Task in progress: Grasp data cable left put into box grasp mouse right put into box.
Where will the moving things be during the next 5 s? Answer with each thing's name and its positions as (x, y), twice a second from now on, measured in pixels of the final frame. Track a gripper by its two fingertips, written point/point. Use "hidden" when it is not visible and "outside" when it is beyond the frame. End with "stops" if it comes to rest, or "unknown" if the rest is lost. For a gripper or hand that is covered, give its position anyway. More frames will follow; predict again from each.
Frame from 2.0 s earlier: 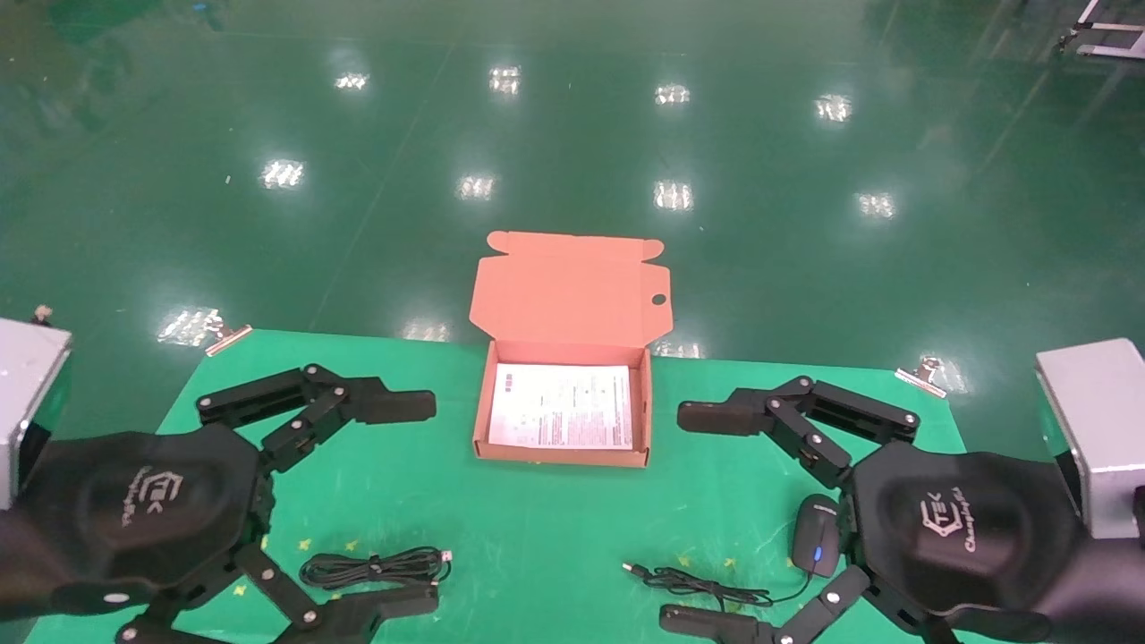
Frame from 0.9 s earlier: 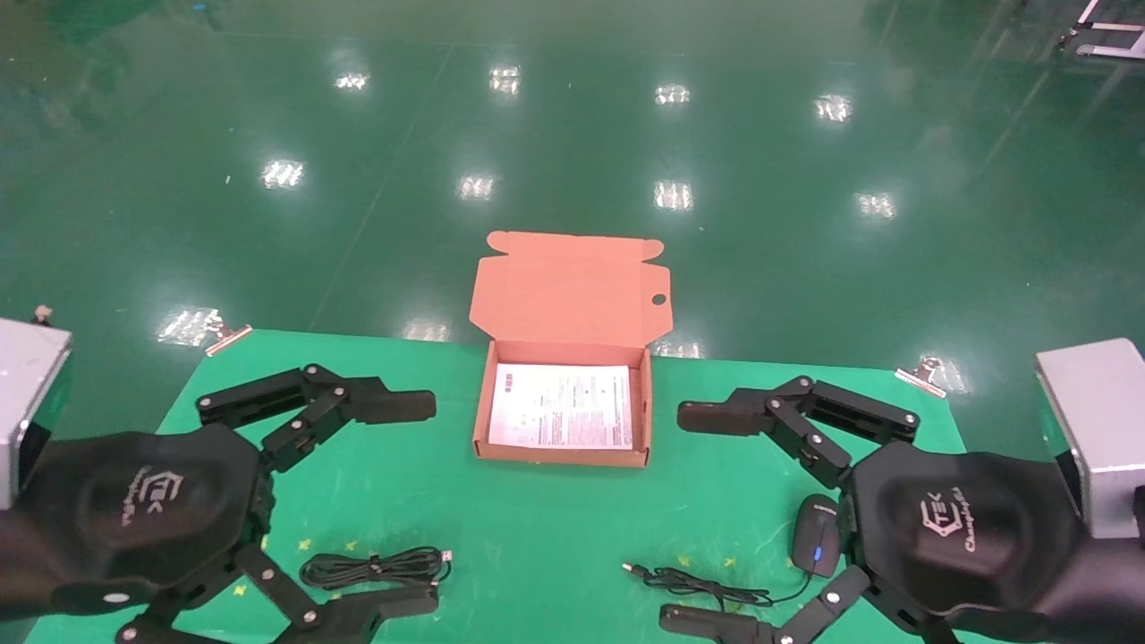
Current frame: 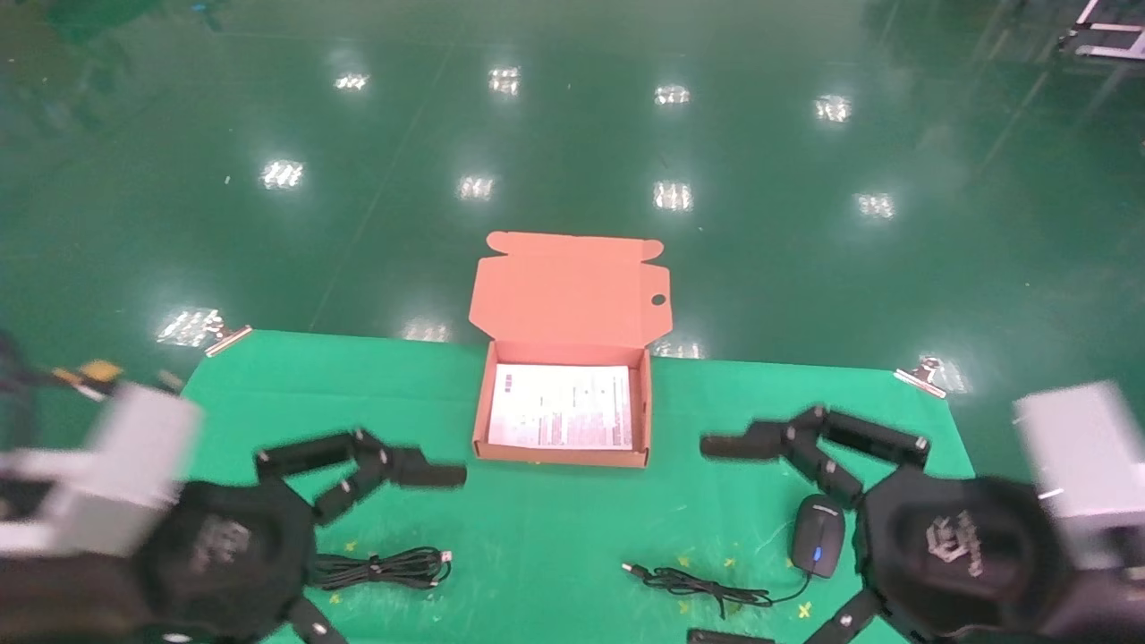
coiled black data cable: (376, 569) (376, 569) (376, 569) (376, 569) (376, 569) (376, 569) (377, 572) (377, 579) (376, 540) (387, 381) (416, 284)
black wired mouse: (816, 537) (816, 537) (816, 537) (816, 537) (816, 537) (816, 537) (816, 537) (815, 536) (801, 510) (722, 384) (615, 247)
robot's left gripper: outside/(453, 526) outside/(419, 567) (393, 627)/(404, 551) (377, 629)/(379, 557) (372, 628)/(372, 558) (372, 624)/(372, 560) (375, 616)/(375, 570) (377, 604)/(377, 583) (378, 534)/(378, 525) (396, 389)/(396, 380) (413, 294)/(413, 284)
robot's right gripper: outside/(717, 512) outside/(786, 582) outside/(815, 584) outside/(771, 570) (775, 636)/(748, 563) (770, 631)/(746, 565) (765, 623)/(747, 576) (758, 611)/(750, 589) (765, 511)/(764, 505) (696, 304)/(694, 299) (588, 180)/(586, 174)

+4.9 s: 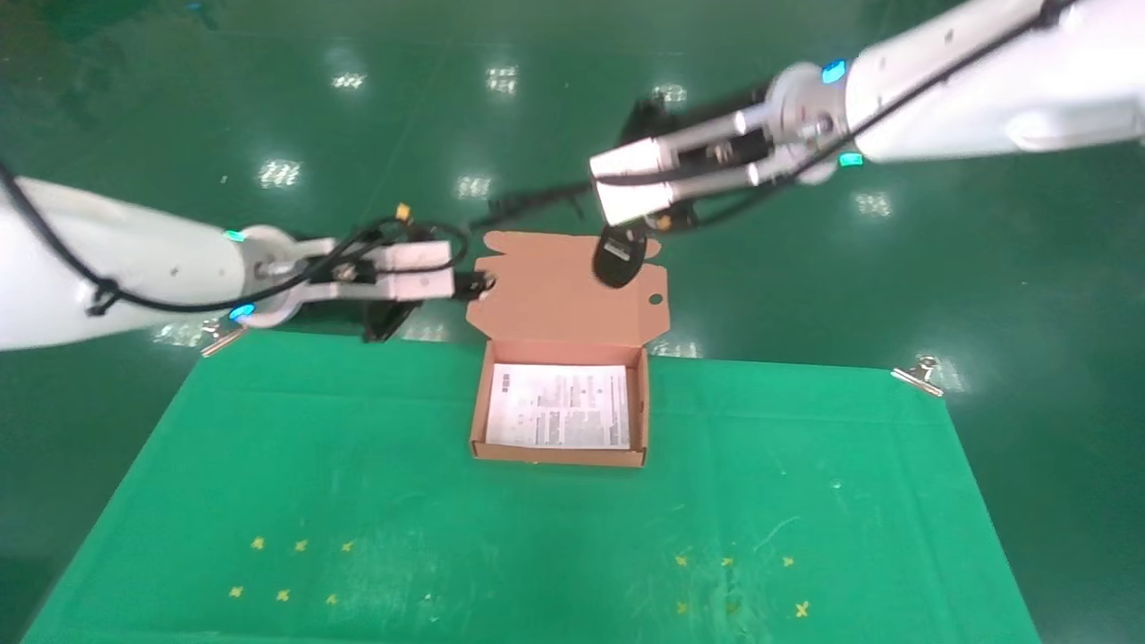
coiled black data cable: (419, 286) (404, 276) (340, 301) (327, 306) (327, 306) (327, 306) (352, 315) (414, 339) (508, 364) (552, 388) (564, 400)
black wired mouse: (619, 252) (601, 224) (594, 315) (574, 394) (556, 394) (557, 400) (560, 411) (559, 419) (557, 422) (552, 421) (544, 419)
robot's left gripper: (414, 305)/(414, 295) (379, 298)/(379, 288) (325, 326)/(323, 317) (320, 329)/(319, 319) (320, 329)/(319, 319) (320, 329)/(319, 319) (320, 329)/(319, 320) (398, 352)/(397, 343) (523, 380)/(523, 372) (556, 406)/(557, 398) (554, 400)/(555, 387)
robot's right gripper: (600, 193)/(598, 187) (572, 200)/(570, 195) (562, 286)/(560, 281) (540, 343)/(538, 338) (531, 351)/(531, 346) (575, 368)/(577, 364) (585, 388)/(587, 383) (606, 375)/(613, 363) (725, 351)/(746, 312) (810, 377)/(846, 311) (815, 380)/(854, 308)

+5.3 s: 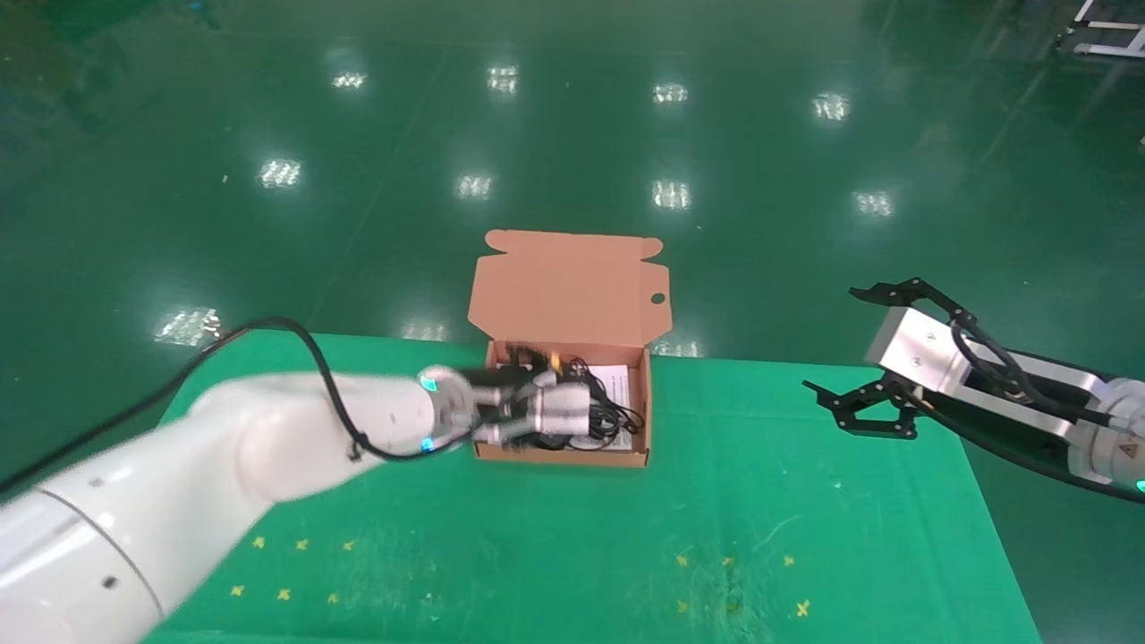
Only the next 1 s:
robot's left gripper: (555, 329)/(556, 304) (550, 271)/(544, 217) (540, 351)/(519, 287)
robot's right gripper: (827, 302)/(872, 225) (846, 212)/(892, 123) (781, 278)/(823, 195)

